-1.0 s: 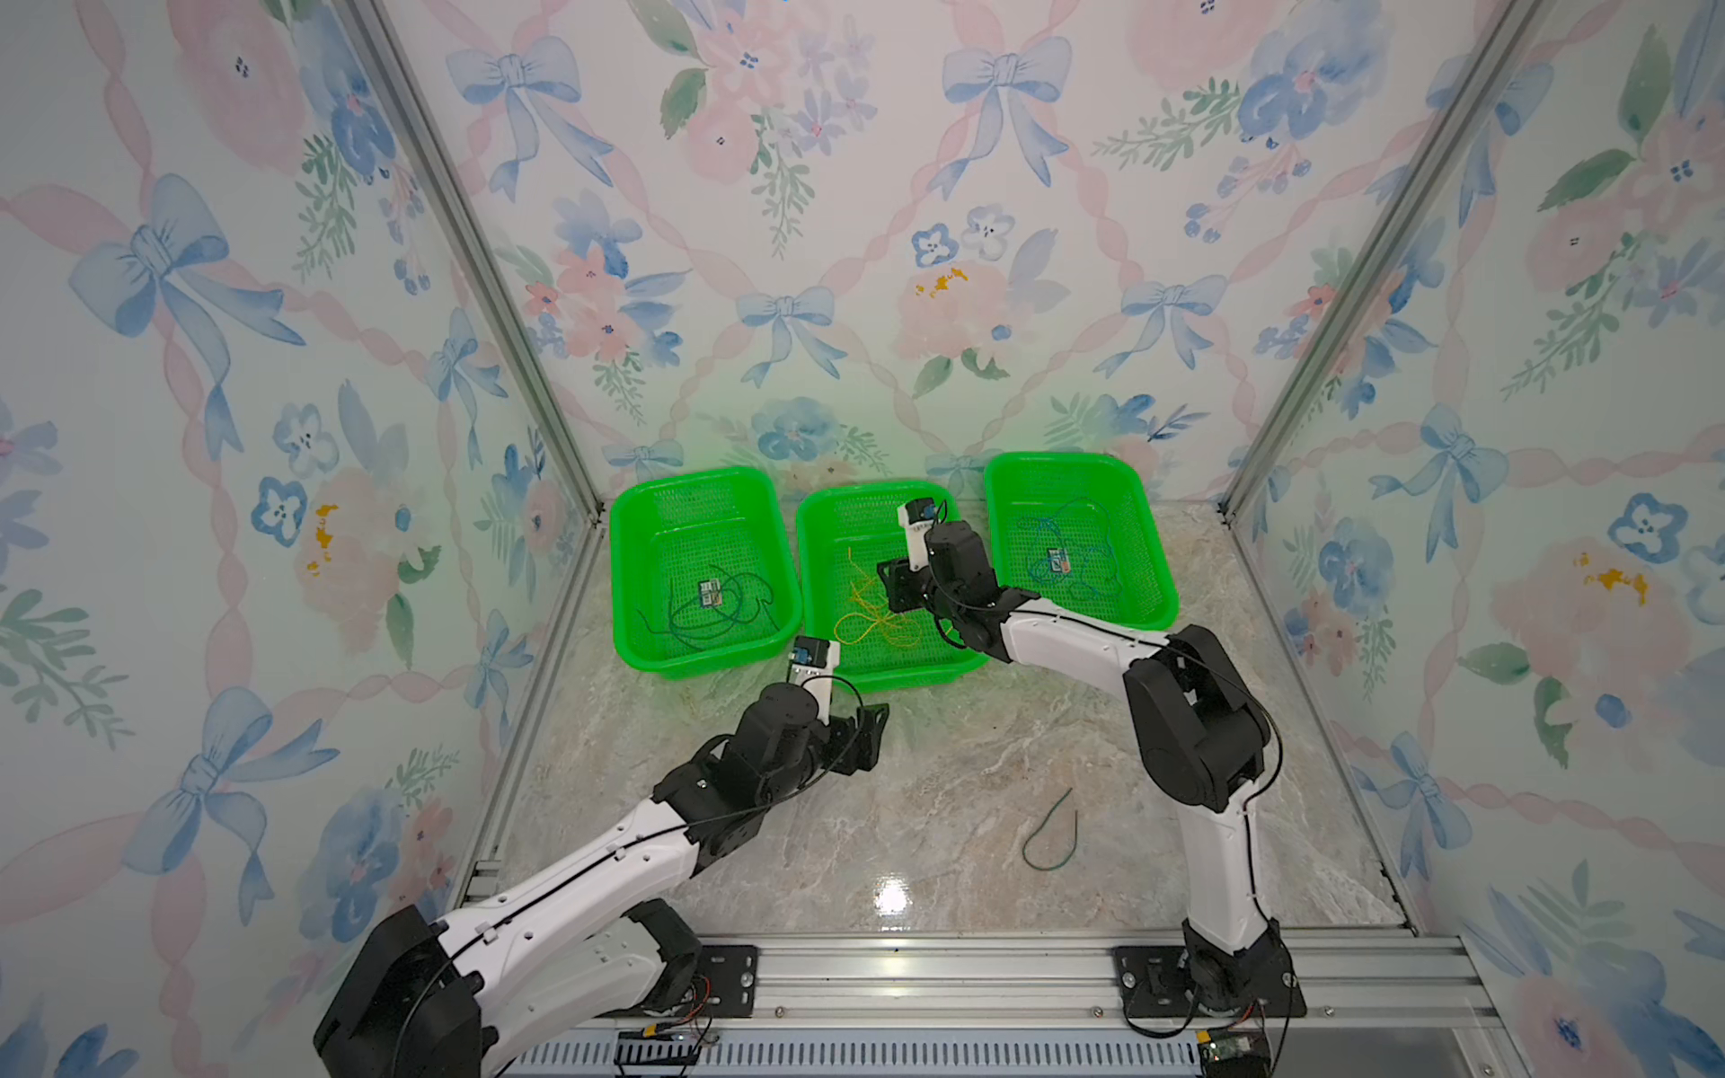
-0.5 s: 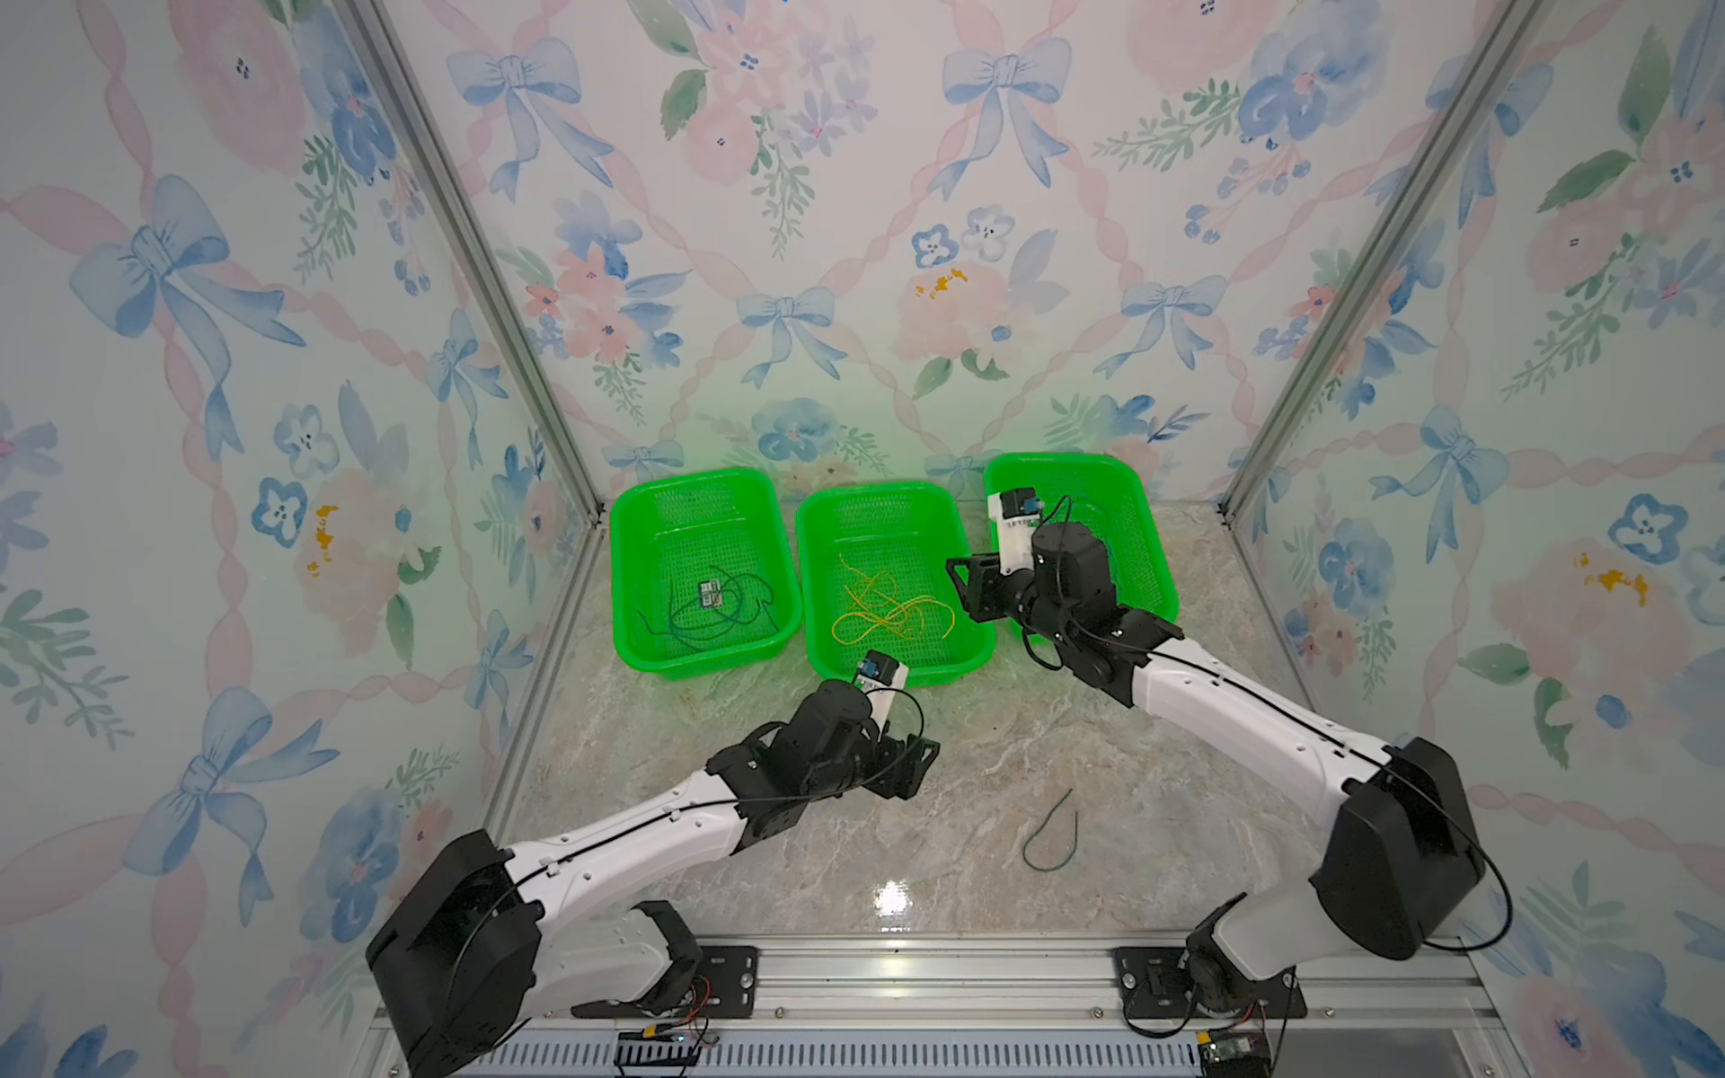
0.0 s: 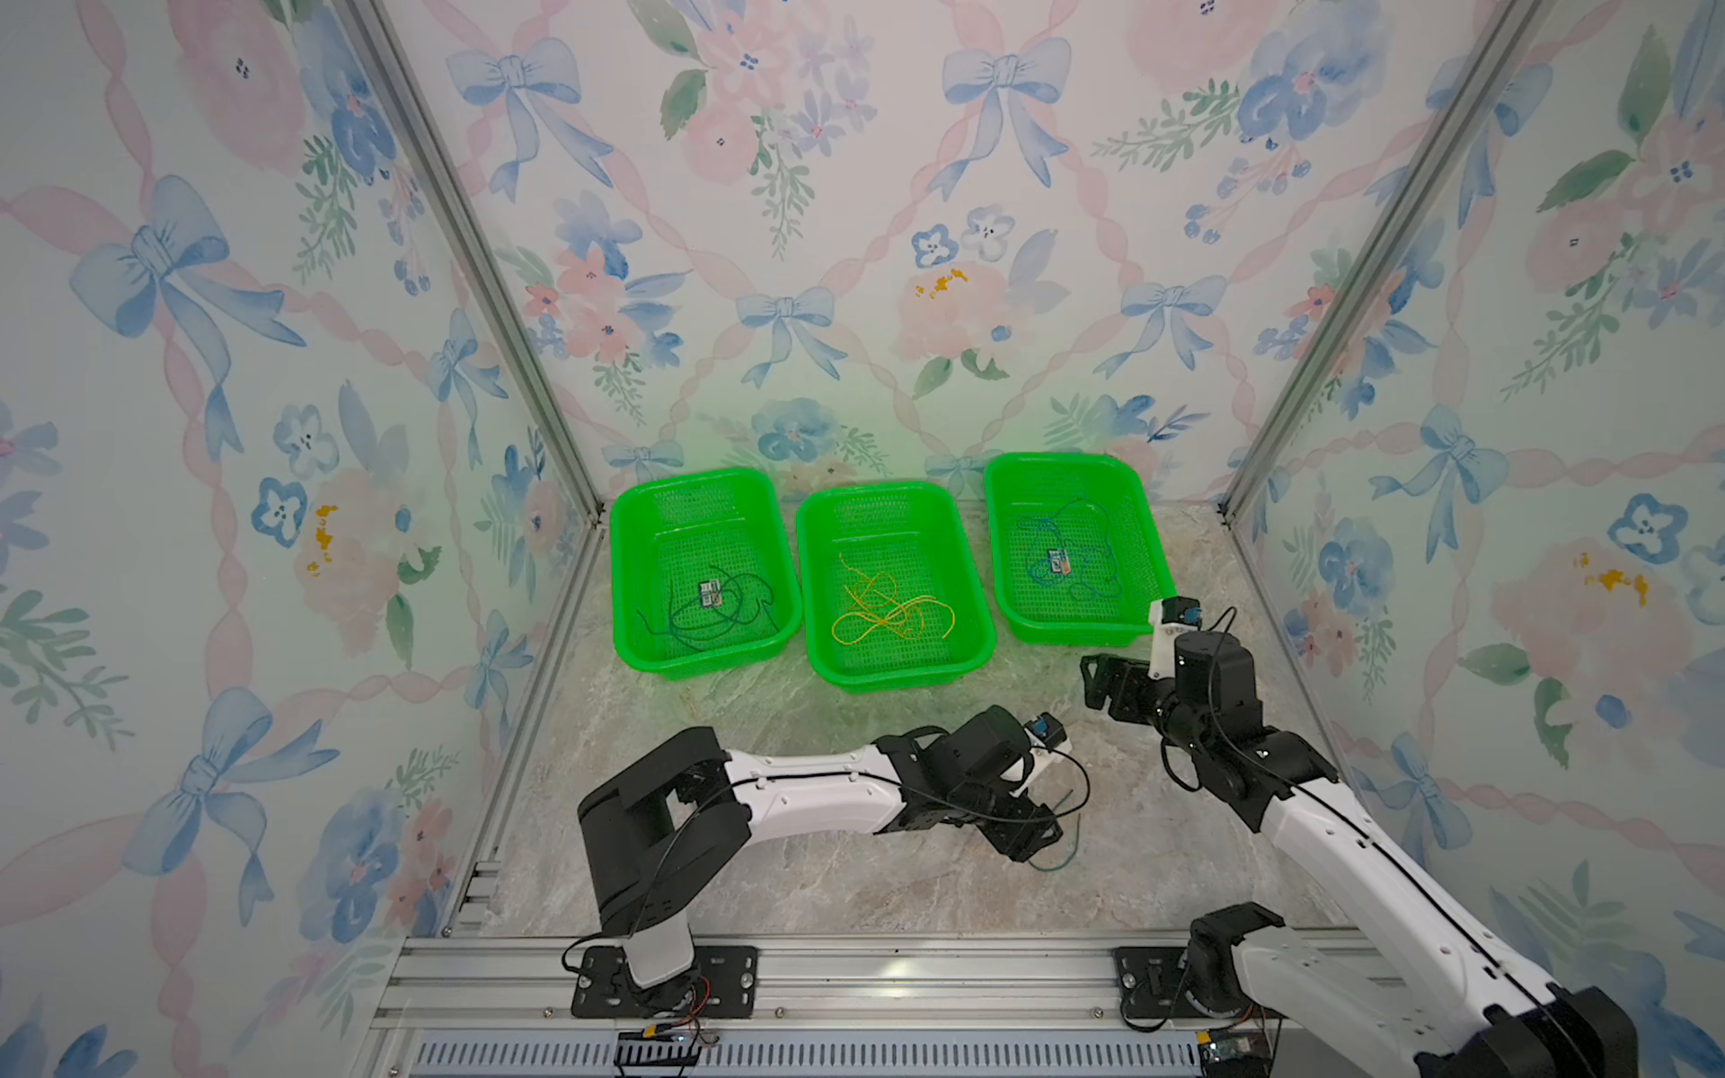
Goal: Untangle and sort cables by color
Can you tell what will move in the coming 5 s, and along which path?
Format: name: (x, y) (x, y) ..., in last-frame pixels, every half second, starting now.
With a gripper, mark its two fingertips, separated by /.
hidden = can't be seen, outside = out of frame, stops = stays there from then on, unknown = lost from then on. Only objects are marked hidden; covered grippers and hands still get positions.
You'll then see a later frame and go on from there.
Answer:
dark green cable: (1051, 830) hidden hidden hidden hidden hidden (718, 603) stops
robot's left gripper: (1024, 801)/(1059, 837) (1030, 831)/(1051, 854) (1014, 810)/(1016, 811) (890, 619)/(892, 620) (712, 582)/(714, 582) (696, 607)/(704, 605) (659, 590)/(730, 567) (659, 688)/(736, 688) (672, 675)/(741, 682) (680, 651)/(748, 658) (686, 650)/(753, 656)
robot's right gripper: (1084, 660)/(1144, 670) (1093, 658)/(1153, 670) (1100, 655)/(1160, 669) (1044, 682)/(1100, 681) (980, 718)/(1033, 702) (967, 714)/(1020, 694) (1025, 684)/(1092, 664) (1146, 675)/(1223, 685) (1124, 682)/(1192, 689) (1111, 639)/(1179, 643) (1110, 645)/(1177, 648)

